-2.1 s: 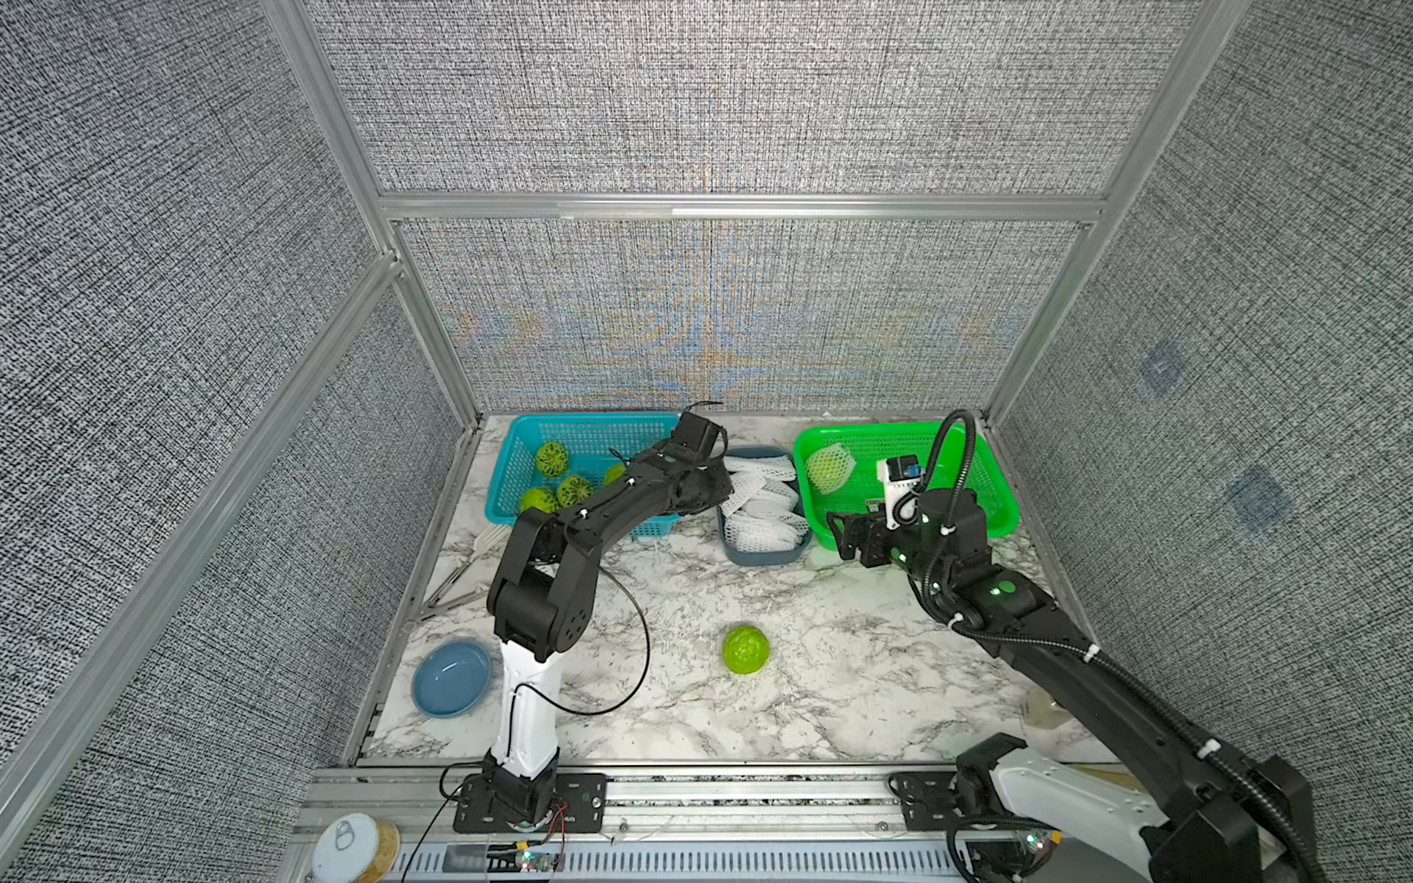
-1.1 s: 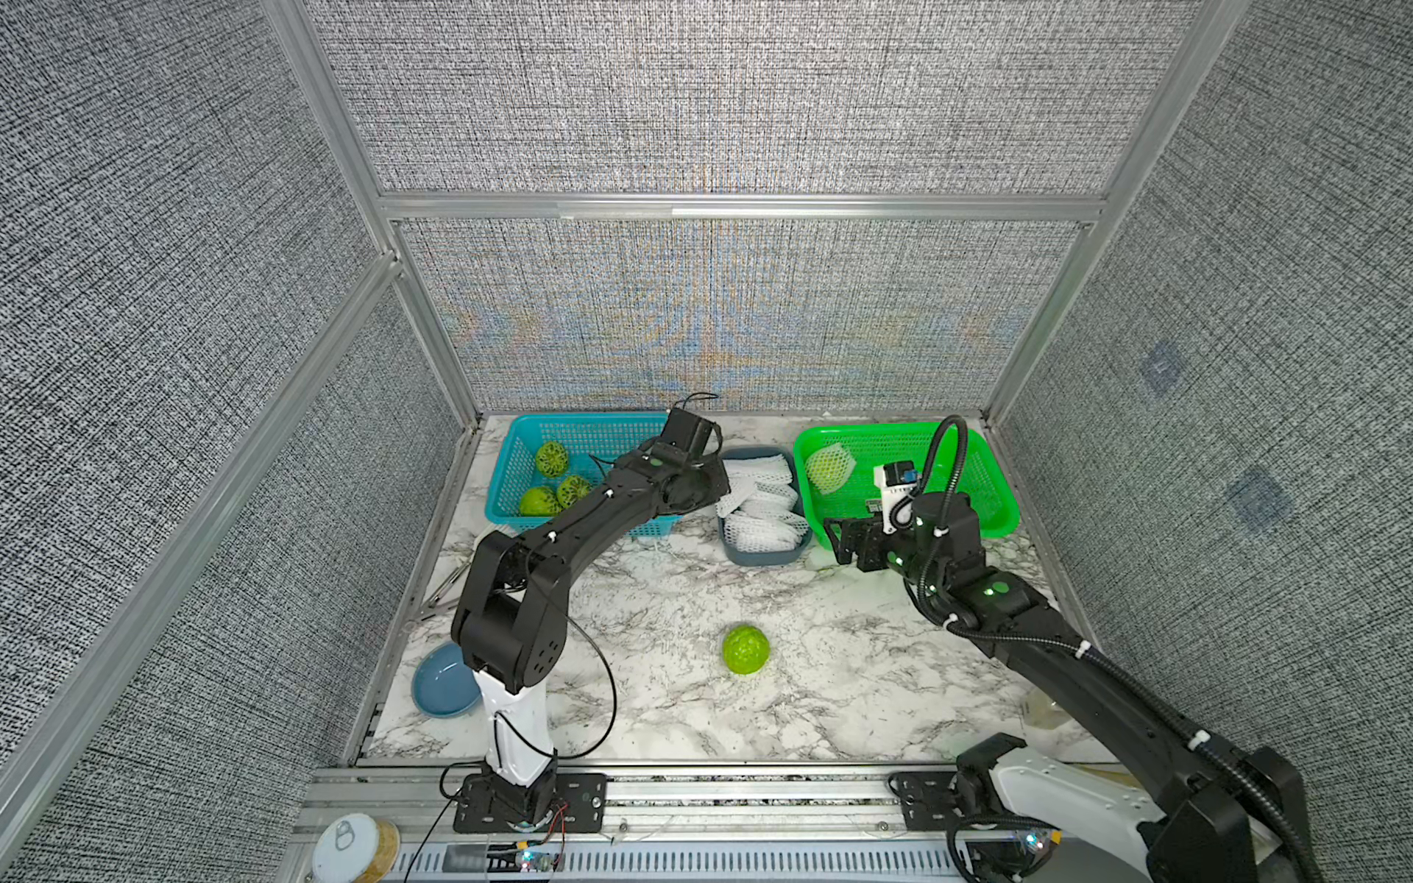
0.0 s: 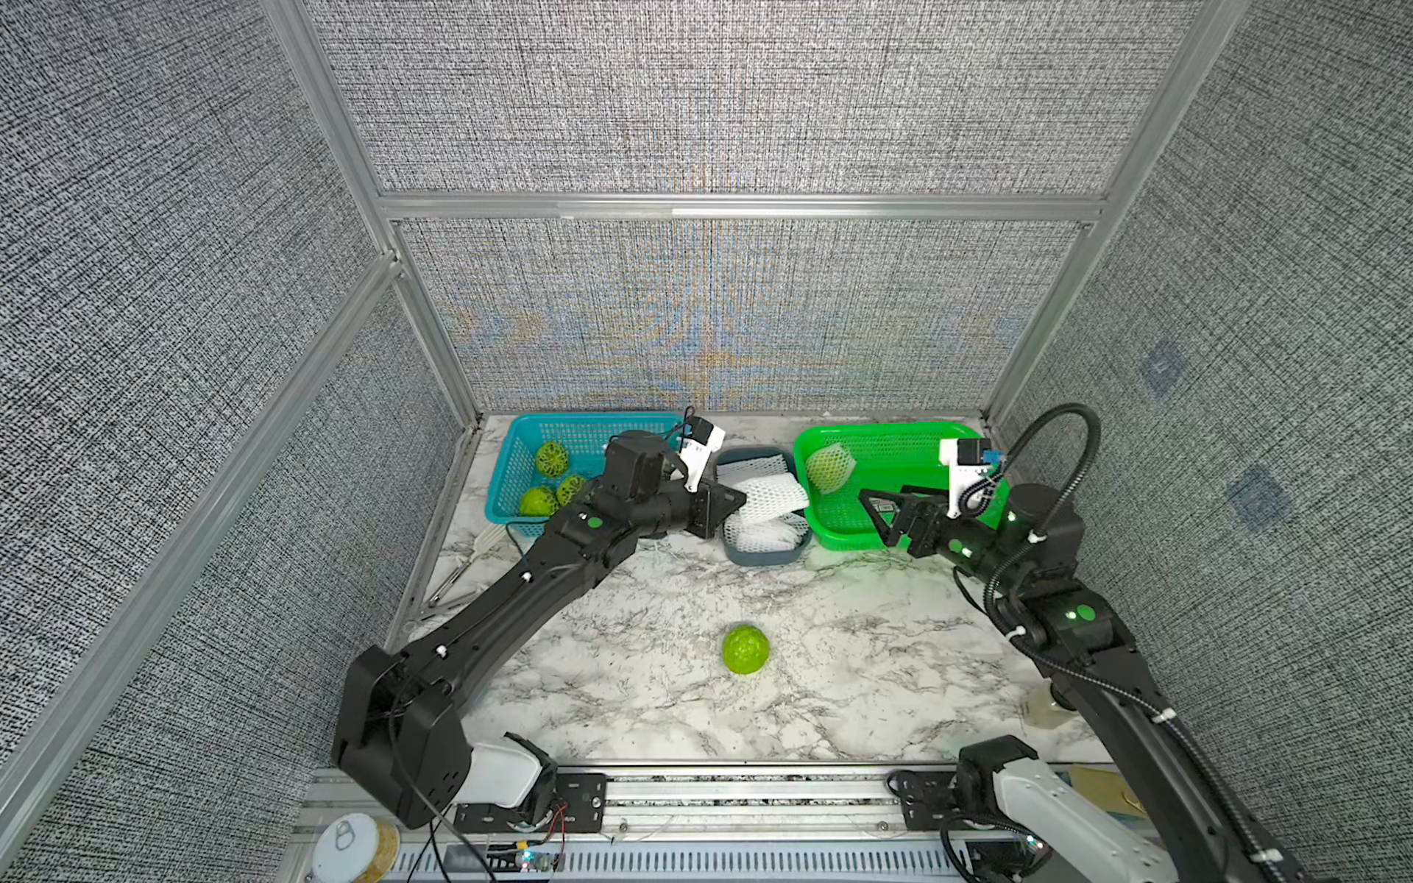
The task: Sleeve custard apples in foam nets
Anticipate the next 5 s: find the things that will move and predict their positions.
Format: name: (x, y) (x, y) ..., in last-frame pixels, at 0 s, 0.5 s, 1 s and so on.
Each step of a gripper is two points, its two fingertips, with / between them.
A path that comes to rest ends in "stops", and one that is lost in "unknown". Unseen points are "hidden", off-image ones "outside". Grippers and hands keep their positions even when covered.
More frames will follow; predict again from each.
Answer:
white foam net: (768, 497) (786, 479) (793, 503) (793, 501) (795, 497) (795, 495) (791, 510) (771, 559) (768, 578) (762, 583) (759, 592)
robot's left gripper: (743, 498)/(744, 498) (753, 487)/(754, 487) (759, 507)/(759, 507) (761, 512)/(760, 512) (761, 510)/(761, 510) (759, 510)/(759, 509) (718, 513)/(738, 514) (704, 550)/(728, 566) (737, 573)/(752, 585) stops
robot's right gripper: (862, 493)/(900, 489) (860, 539)/(878, 529) (815, 544)/(825, 528) (789, 515)/(800, 499) (797, 505)/(803, 496) (799, 499)/(802, 496) (802, 502)/(803, 501) (774, 559)/(776, 558) (771, 582)/(775, 581) (764, 586)/(769, 583) (763, 593)/(768, 589)

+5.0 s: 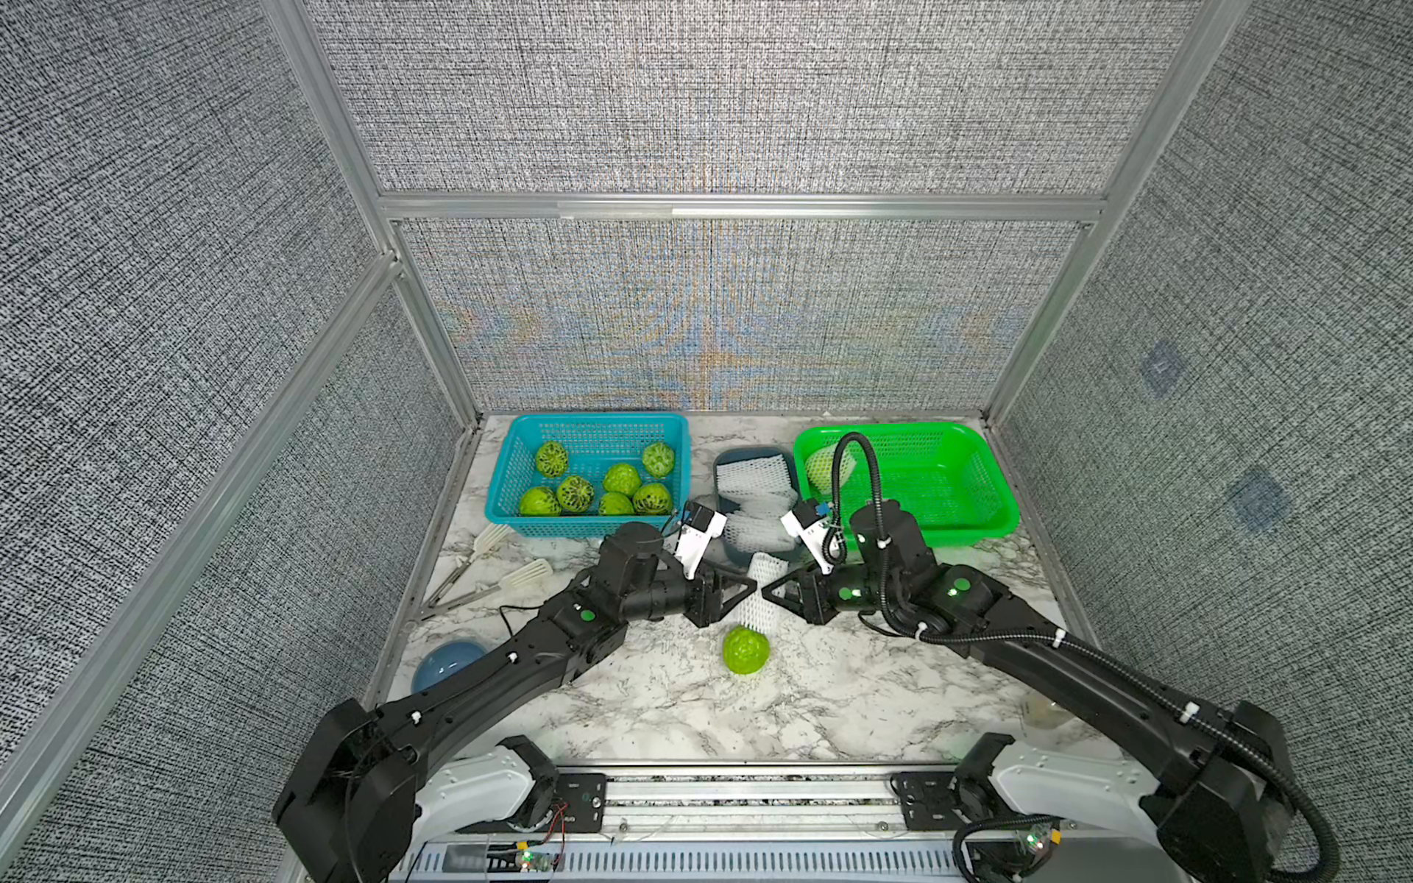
robot's left gripper: (742, 576)/(756, 586) (745, 578)/(760, 589) (752, 581)/(757, 585) (752, 579)/(753, 580) (733, 591)/(750, 606) (743, 596)/(755, 609) (749, 601)/(752, 604) (744, 608)/(745, 609) stops

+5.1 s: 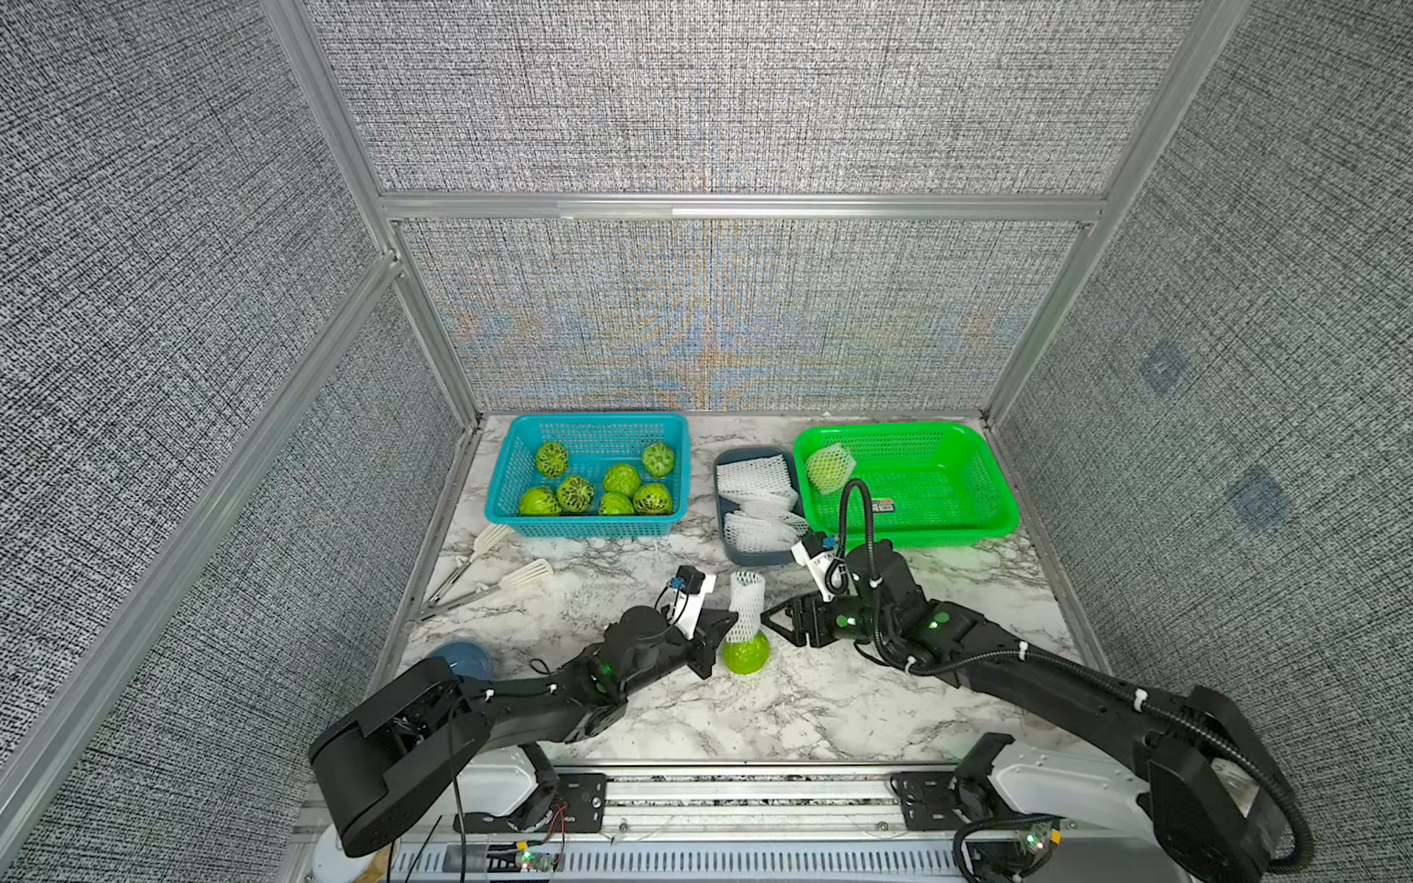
white foam net: (746, 607) (748, 614) (748, 623) (749, 630) (752, 637) (750, 640) (747, 643) (750, 646) (757, 644) stops
robot's left gripper: (735, 615)/(736, 616) (740, 621)/(742, 622) (740, 628)/(741, 629) (741, 639)/(743, 640) (735, 646)/(737, 647) (733, 646)/(739, 650) (727, 649)/(740, 658) (730, 652)/(742, 660) (736, 648)/(749, 655) stops
robot's right gripper: (762, 618)/(784, 612) (761, 634)/(779, 628) (758, 639)/(773, 633) (765, 640)/(784, 631) (804, 608)/(826, 612) (764, 616)/(789, 622) (757, 624)/(781, 629) (760, 632)/(777, 636) (773, 626)/(780, 628) (790, 634)/(800, 636) (805, 610)/(826, 615)

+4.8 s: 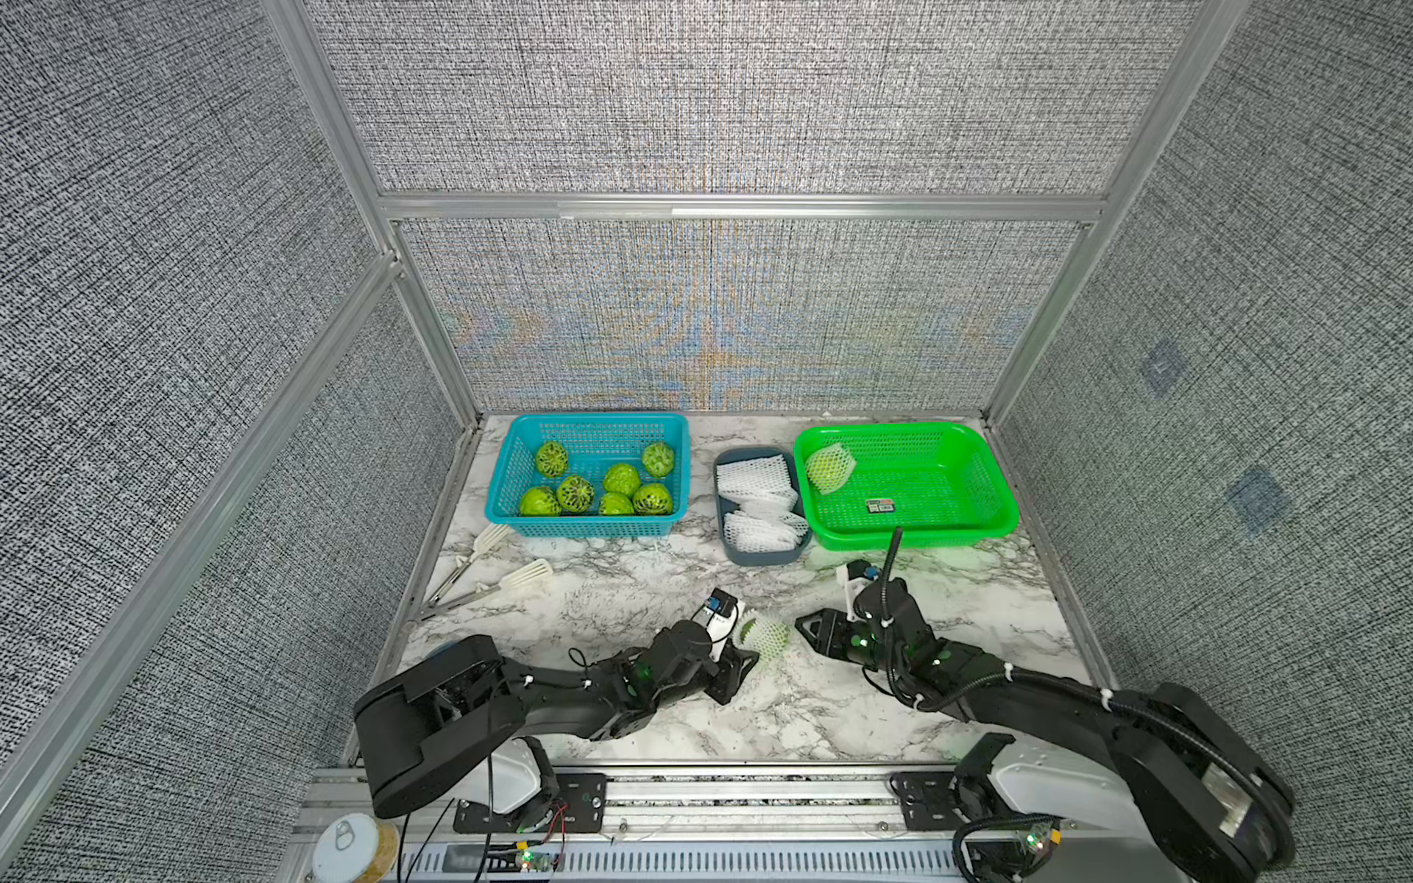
robot's left gripper: (739, 645)/(758, 658) (739, 642)/(760, 656) (743, 640)/(763, 655) (747, 637)/(766, 651) (748, 635)/(768, 649) (747, 637)/(767, 651) (750, 637)/(770, 651) (748, 642)/(768, 655) (741, 651)/(762, 663) (731, 633)/(761, 650) (715, 621)/(751, 640)
robot's right gripper: (796, 623)/(811, 627) (798, 616)/(824, 609) (800, 597)/(828, 596) (765, 611)/(787, 615) (774, 611)/(784, 614) (780, 610)/(786, 612) (790, 617)/(797, 619) (791, 623)/(798, 626) (782, 630)/(789, 632) (802, 619)/(821, 624) (810, 605)/(837, 606)

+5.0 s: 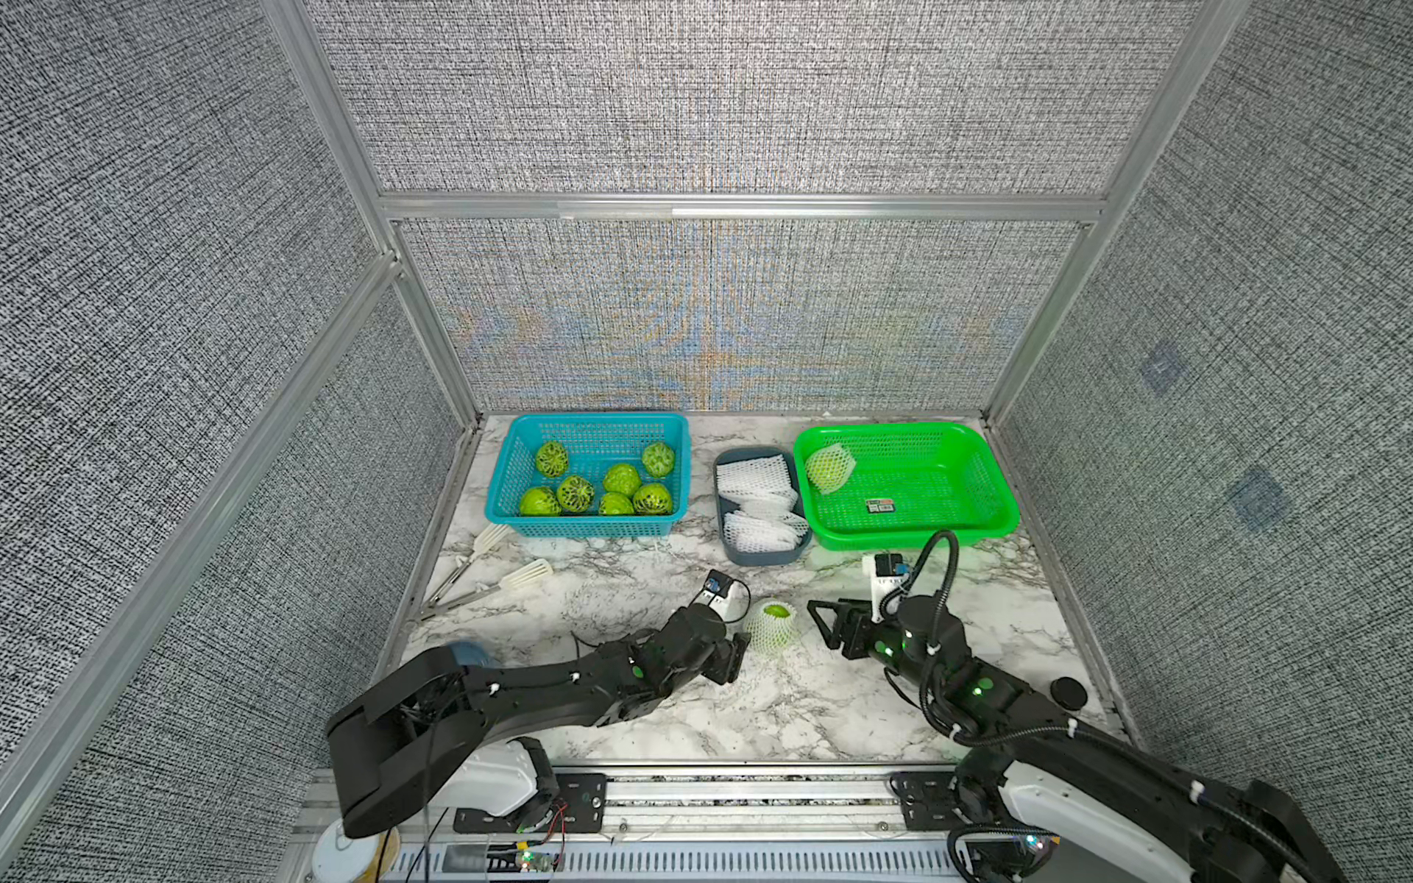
green custard apple: (773, 627) (771, 629) (772, 629) (773, 629) (773, 629) (773, 627) (776, 621) (785, 602) (794, 582) stops
white foam net: (773, 627) (771, 627) (772, 627) (773, 627) (773, 627) (773, 625) (776, 621) (785, 602) (794, 582) (801, 568) (800, 571)
robot's left gripper: (713, 619)/(749, 638) (672, 583)/(729, 603) (656, 575)/(714, 592) (653, 575)/(710, 592) (656, 573)/(712, 590) (655, 571)/(711, 588) (654, 570)/(710, 587) (655, 561)/(712, 579) (716, 559)/(759, 614) (759, 552)/(793, 618) (775, 545)/(809, 608)
robot's right gripper: (809, 605)/(836, 603) (773, 625)/(807, 601) (746, 624)/(778, 598) (747, 621)/(776, 600) (746, 626)/(778, 603) (746, 633)/(781, 608) (743, 635)/(778, 609) (751, 602)/(783, 585) (782, 552)/(802, 551) (783, 559)/(798, 562) (782, 563)/(794, 564)

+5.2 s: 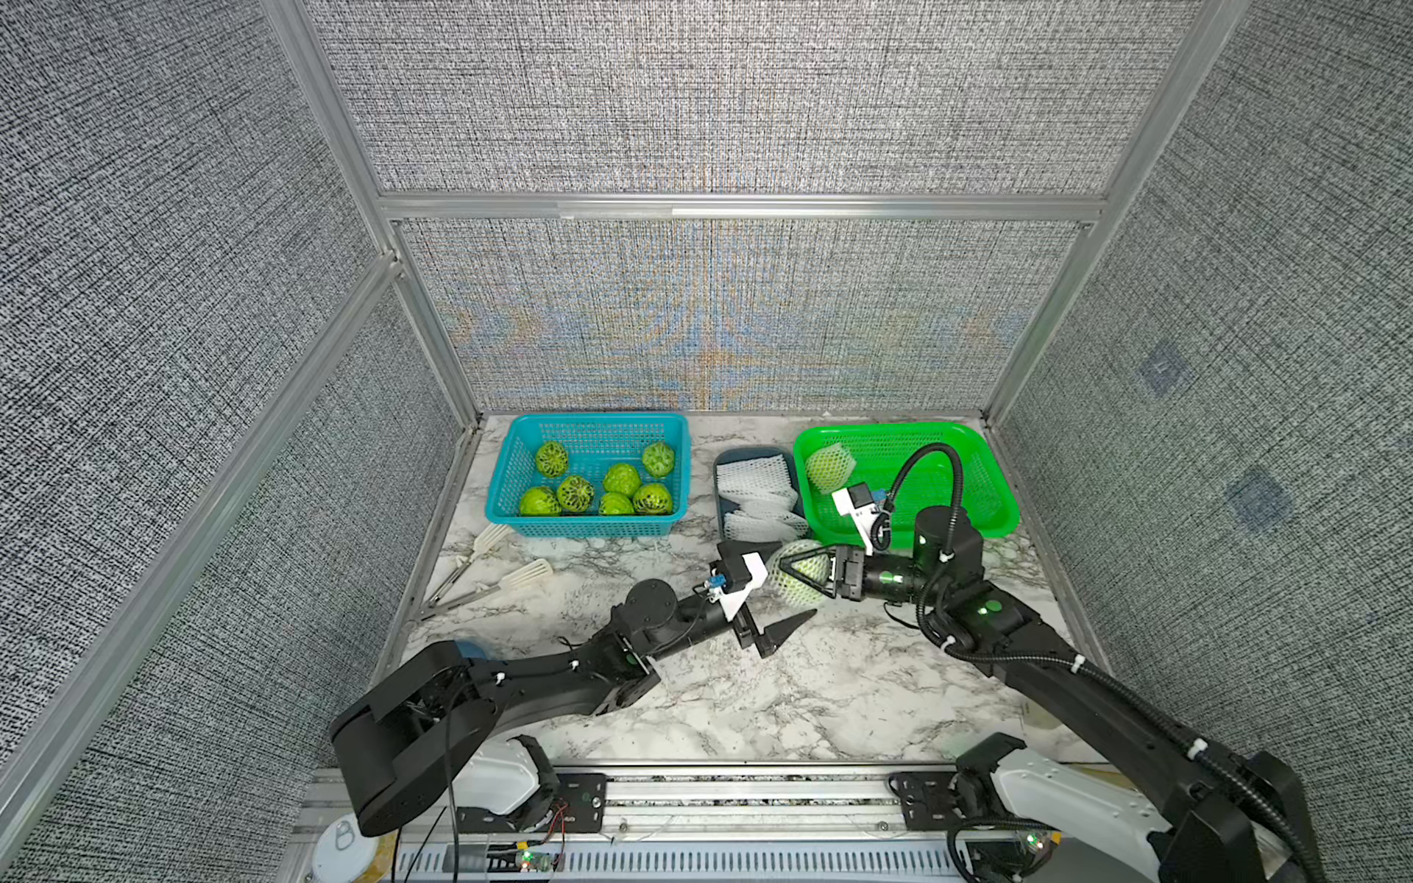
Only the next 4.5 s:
green custard apple: (799, 574) (799, 574) (798, 574) (791, 575) (781, 583) (767, 651) (759, 638) (748, 596) (733, 556) (724, 532)
white foam net: (799, 572) (799, 572) (798, 572) (791, 573) (783, 583) (769, 651) (762, 638) (748, 593) (732, 552) (722, 528)
robot's left gripper: (781, 545)/(814, 608) (789, 548)/(819, 605) (794, 557)/(814, 594) (786, 556)/(808, 595) (762, 557)/(787, 595) (755, 630)/(764, 673) (747, 616)/(761, 658) (729, 561)/(749, 588) (719, 545)/(723, 550) (719, 525)/(722, 536)
robot's right gripper: (781, 564)/(792, 564) (780, 564)/(790, 564) (780, 565)/(790, 565) (792, 560)/(803, 557) (838, 554)/(865, 542) (852, 567)/(894, 557) (851, 566)/(893, 554) (845, 579)/(881, 555) (832, 601)/(857, 566) (830, 602)/(854, 566)

